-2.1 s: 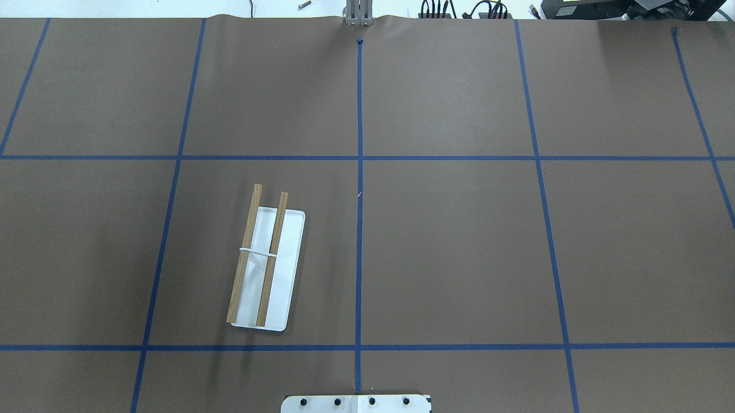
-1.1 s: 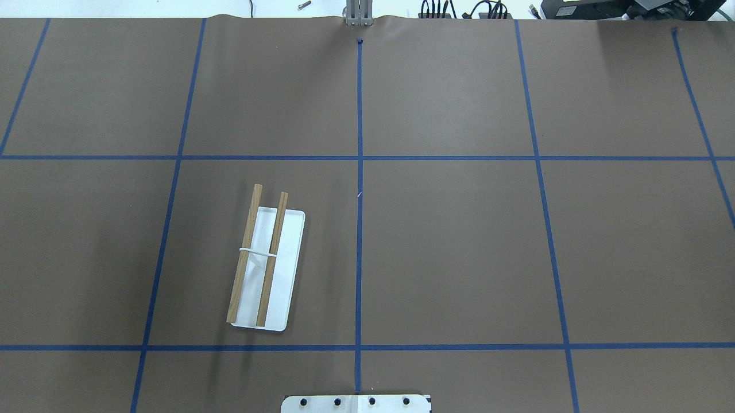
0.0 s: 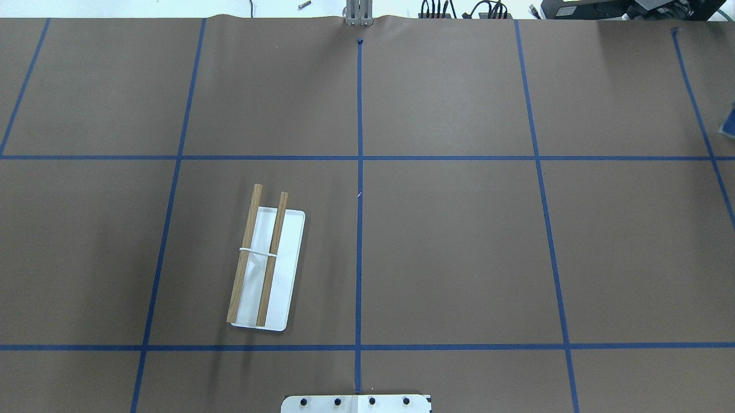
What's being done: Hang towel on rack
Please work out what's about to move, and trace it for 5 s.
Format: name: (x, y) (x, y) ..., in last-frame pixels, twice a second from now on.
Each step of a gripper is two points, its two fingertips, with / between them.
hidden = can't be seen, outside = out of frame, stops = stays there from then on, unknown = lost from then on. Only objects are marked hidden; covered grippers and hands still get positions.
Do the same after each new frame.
grey and blue towel: (730, 123) (652, 85) (564, 82) (469, 99) (398, 118) (362, 139) (341, 152) (338, 155) (335, 158) (329, 163) (323, 168)
robot's left gripper: outside outside outside (26, 50)/(67, 37) (160, 75)/(199, 42) (247, 114)/(285, 75) (280, 132)/(318, 91) (295, 142)/(329, 107) (310, 140)/(329, 121) (321, 132)/(322, 131) (321, 131)/(322, 130)
robot's right gripper: outside (700, 41)/(700, 41) (567, 49)/(568, 48) (464, 73)/(465, 73) (402, 100)/(403, 99) (361, 122)/(361, 121) (340, 129)/(341, 128) (339, 131)/(339, 130) (338, 131)/(339, 130) (339, 131)/(339, 130) (340, 138)/(347, 131)

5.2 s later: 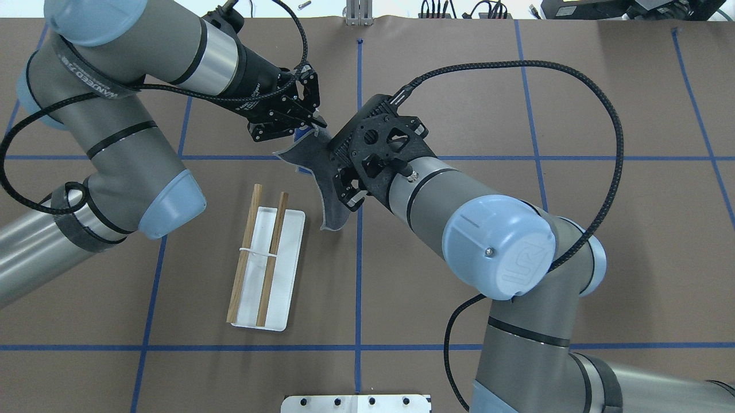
grey and blue towel: (320, 171) (325, 164) (321, 185) (305, 211) (280, 223) (260, 222) (262, 223) (272, 226) stops
robot's left gripper: (320, 126)/(321, 125) (317, 120)/(318, 119) (302, 137)/(303, 137) (285, 189)/(286, 188) (239, 211)/(240, 211) (202, 214)/(202, 214) (197, 214)/(198, 214) (180, 208)/(205, 210) (123, 167)/(161, 174) (6, 116)/(49, 131) outside
robot's right gripper: (341, 156)/(364, 131) (368, 164)/(410, 126) (437, 127)/(483, 104) (541, 85)/(585, 68) (633, 62)/(674, 45) (684, 63)/(723, 43) (696, 64)/outside (704, 72)/outside outside outside outside

